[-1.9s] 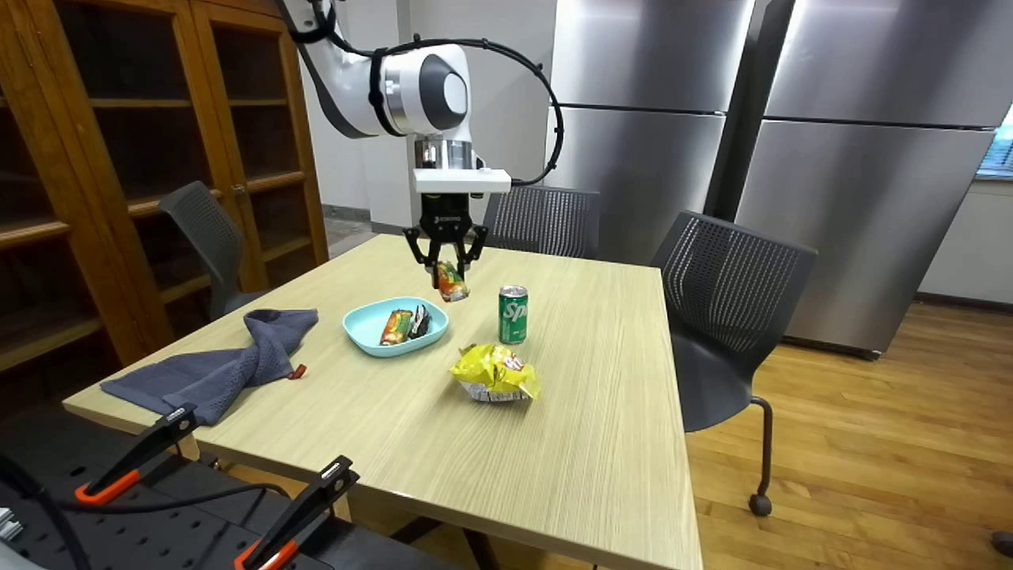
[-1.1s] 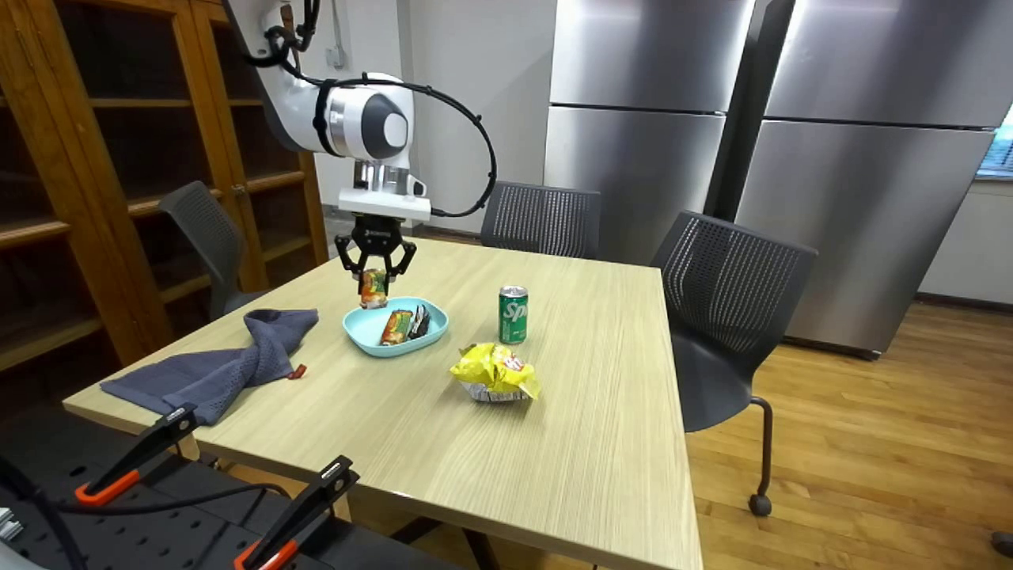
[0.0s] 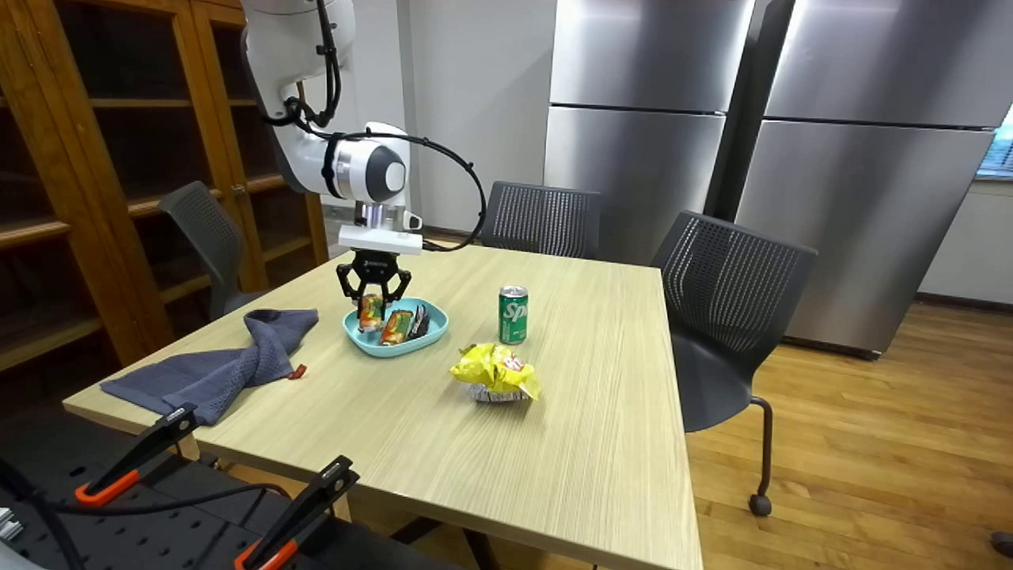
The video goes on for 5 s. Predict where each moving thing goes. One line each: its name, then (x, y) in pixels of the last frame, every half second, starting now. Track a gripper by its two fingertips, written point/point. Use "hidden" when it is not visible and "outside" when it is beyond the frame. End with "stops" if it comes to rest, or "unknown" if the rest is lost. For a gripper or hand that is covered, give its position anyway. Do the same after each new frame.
orange and green snack bar: (370, 312) (376, 318) (379, 322) stops
gripper: (381, 319)/(361, 318) (388, 324)/(368, 324) (391, 330)/(368, 331) (399, 314)/(353, 318) (382, 302)/(334, 309) (349, 316)/(299, 324) (321, 322)/(270, 330) (300, 328)/(249, 336) (297, 326)/(248, 332) (309, 323)/(261, 330) (309, 323)/(261, 330)

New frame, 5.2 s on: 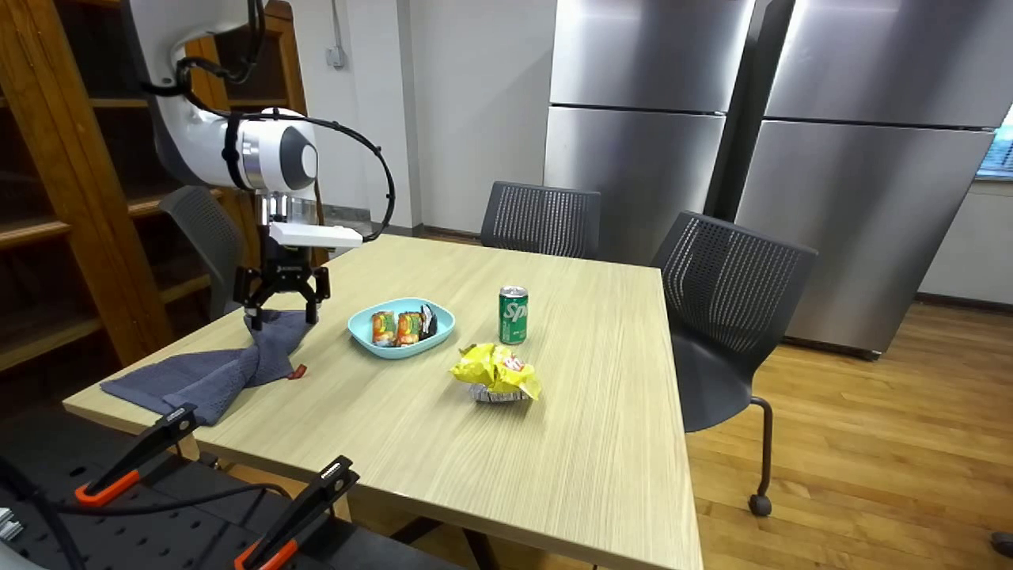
dark blue towel: (220, 366) (220, 366) (220, 366) (220, 366) (220, 366) (219, 366) (215, 363) (223, 353) (233, 338) (241, 324) (248, 309)
gripper: (309, 323)/(261, 330) (304, 322)/(260, 331) (275, 321)/(231, 332) (267, 326)/(219, 335) (259, 332)/(226, 339) (246, 337)/(240, 338) (245, 315)/(244, 315) (252, 294)/(250, 294) (275, 285)/(273, 285) (268, 261)/(266, 261) (252, 230)/(251, 230)

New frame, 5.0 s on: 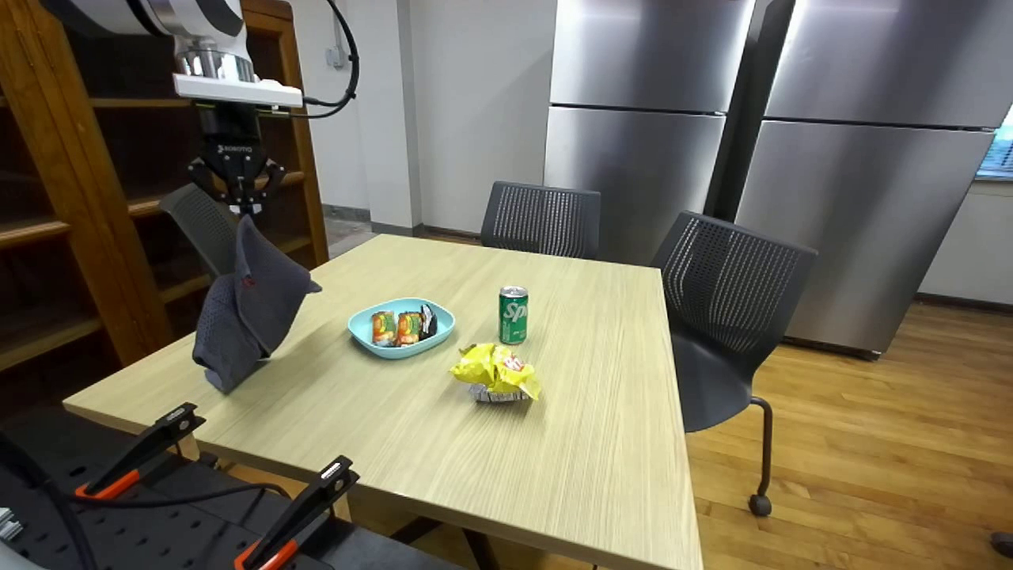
dark blue towel: (248, 309) (245, 298) (241, 287) (236, 275) (237, 268) (245, 275) (269, 285) (290, 293) (288, 295) (281, 293) (298, 304)
gripper: (252, 230)/(251, 230) (239, 210)/(238, 210) (232, 198)/(230, 198) (227, 180)/(225, 180) (210, 156)/(208, 156) (230, 164)/(229, 164) (267, 176)/(265, 176) (302, 186)/(300, 186) (281, 185)/(279, 185) (260, 187)/(258, 187) (299, 198)/(297, 198)

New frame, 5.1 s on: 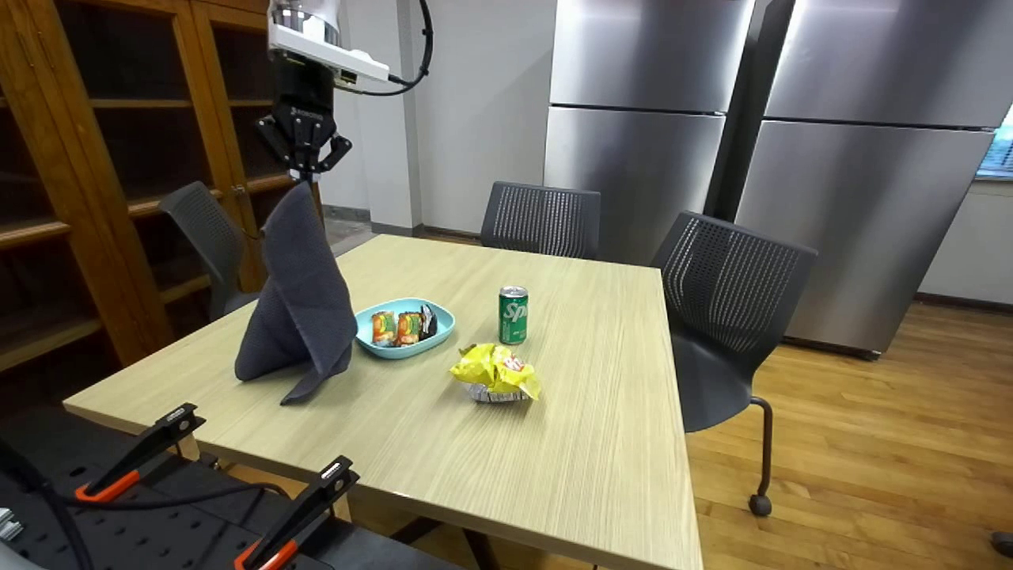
dark blue towel: (301, 306) (330, 309) (346, 312) (352, 316) (357, 319) (367, 320) (379, 321) (392, 321) (396, 326) (398, 331) (400, 336)
gripper: (307, 199)/(306, 199) (348, 205)/(346, 205) (366, 211)/(364, 211) (376, 219)/(374, 219) (383, 222)/(381, 222) (405, 223)/(404, 223) (429, 222)/(428, 222) (449, 229)/(448, 229) (459, 241)/(458, 241) (468, 238)/(450, 243) (455, 228)/(422, 237)

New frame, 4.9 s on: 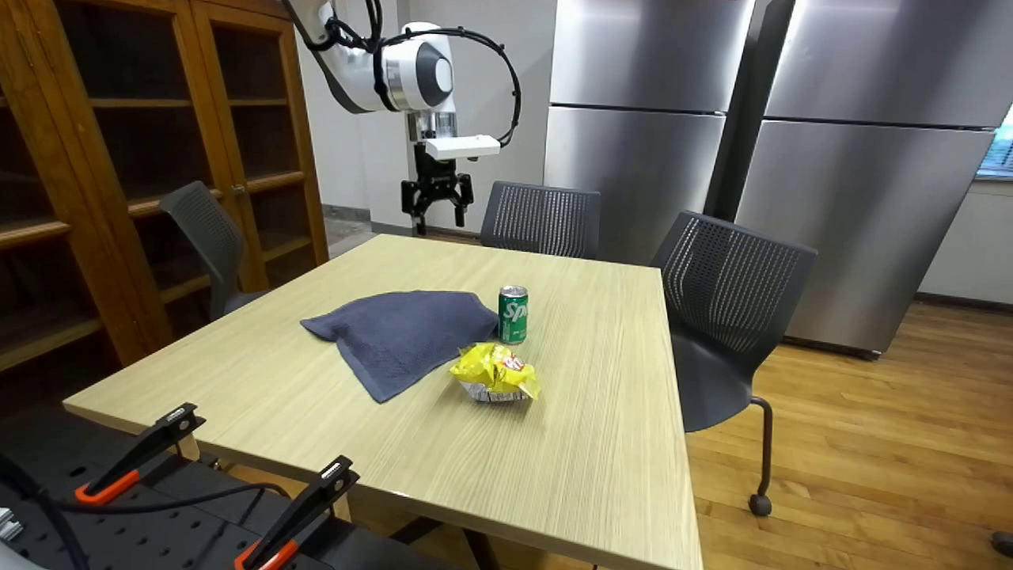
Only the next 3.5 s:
gripper: (459, 227)/(426, 236) (432, 236)/(399, 246) (409, 239)/(373, 252) (378, 248)/(331, 260) (339, 255)/(281, 265) (321, 262)/(255, 269) stops

